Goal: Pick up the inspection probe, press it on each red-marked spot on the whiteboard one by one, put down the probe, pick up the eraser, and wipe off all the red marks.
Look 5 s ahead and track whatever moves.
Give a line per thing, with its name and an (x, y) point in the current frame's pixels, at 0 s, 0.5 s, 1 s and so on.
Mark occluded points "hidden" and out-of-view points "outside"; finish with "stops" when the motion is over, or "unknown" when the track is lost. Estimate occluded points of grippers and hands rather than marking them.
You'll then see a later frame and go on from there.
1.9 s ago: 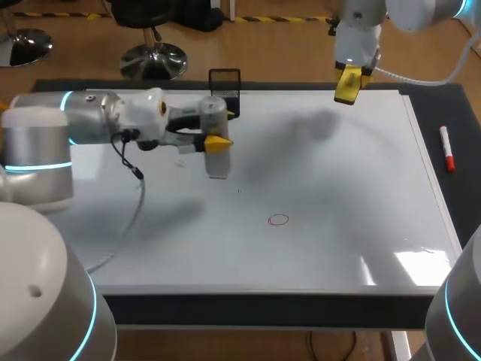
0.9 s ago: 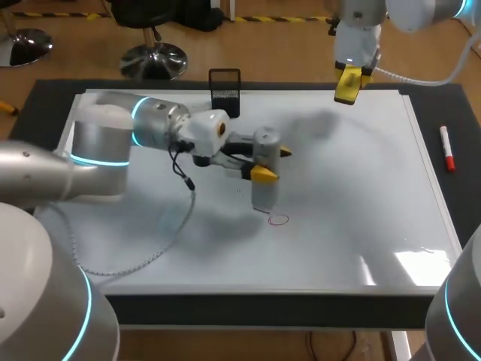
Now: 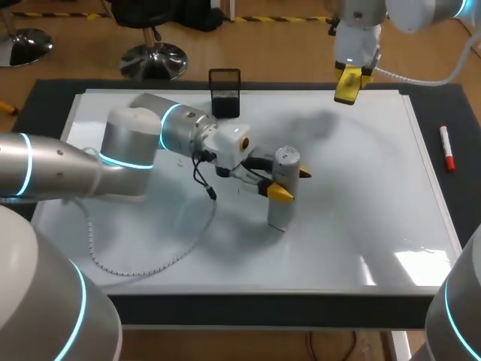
grey cylindrical inspection probe: (283, 188) (281, 190) (281, 189) (282, 189) (283, 189) (276, 165) (237, 123) (195, 100) (163, 93) (155, 97) (154, 99)
robot's left gripper: (298, 183) (295, 184) (294, 185) (295, 186) (295, 185) (288, 159) (247, 117) (203, 88) (171, 84) (162, 87) (162, 88)

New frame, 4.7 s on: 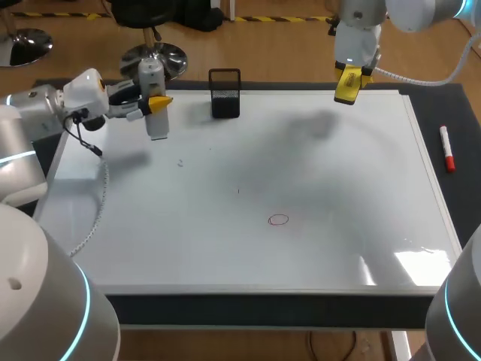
yellow whiteboard eraser: (349, 84) (341, 88) (334, 92) (312, 115) (293, 143) (278, 168) (271, 187) (268, 195) (266, 198) (260, 213) (260, 225)
robot's right gripper: (353, 80) (353, 80) (337, 88) (314, 108) (291, 136) (278, 163) (269, 181) (267, 188) (267, 188) (258, 206) (259, 221)

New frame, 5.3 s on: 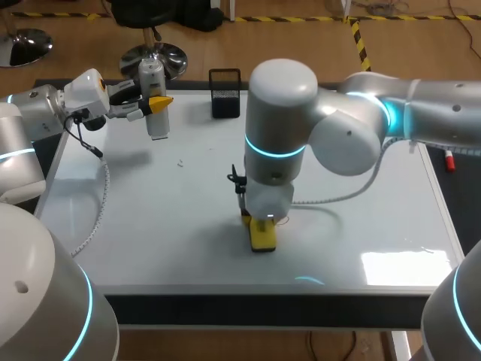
yellow whiteboard eraser: (262, 229) (274, 231) (286, 233) (298, 235) (298, 220) (293, 200) (287, 191) (298, 164) (302, 140) (306, 115) (295, 105)
robot's right gripper: (262, 222) (269, 223) (282, 226) (298, 228) (297, 214) (291, 191) (285, 186) (300, 158) (313, 130) (309, 110) (293, 100)

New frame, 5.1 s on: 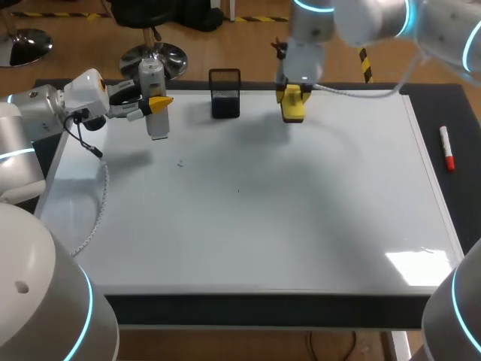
yellow whiteboard eraser: (292, 103) (294, 104) (291, 109) (290, 112) stops
robot's right gripper: (292, 100) (295, 101) (291, 106) (289, 108) (291, 104) (309, 86) (326, 75) (340, 69) (354, 66) (360, 63) (360, 62)

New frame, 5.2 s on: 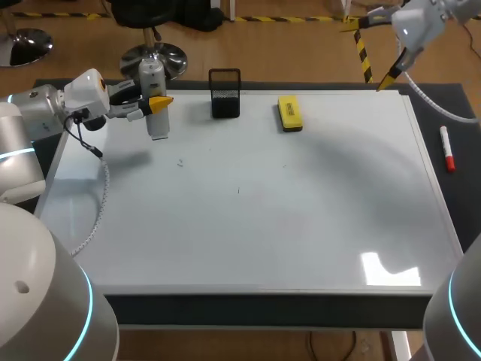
grey cylindrical inspection probe: (154, 99) (168, 79) (183, 59) (198, 48) (213, 40) (222, 38) (226, 43) (226, 50) (226, 57) (224, 63) (224, 67)
robot's left gripper: (163, 88) (172, 70) (192, 47) (207, 36) (223, 29) (231, 30) (235, 33) (235, 40) (235, 47) (231, 52) (231, 57)

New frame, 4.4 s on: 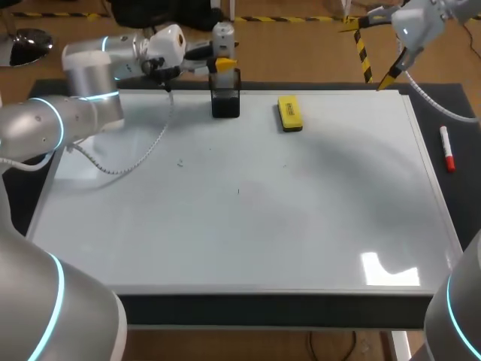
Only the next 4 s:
grey cylindrical inspection probe: (224, 62) (224, 66) (224, 70) (225, 74) stops
robot's left gripper: (232, 51) (231, 56) (232, 59) (233, 62) (233, 62) (232, 55) (226, 51) (222, 54) (211, 69)

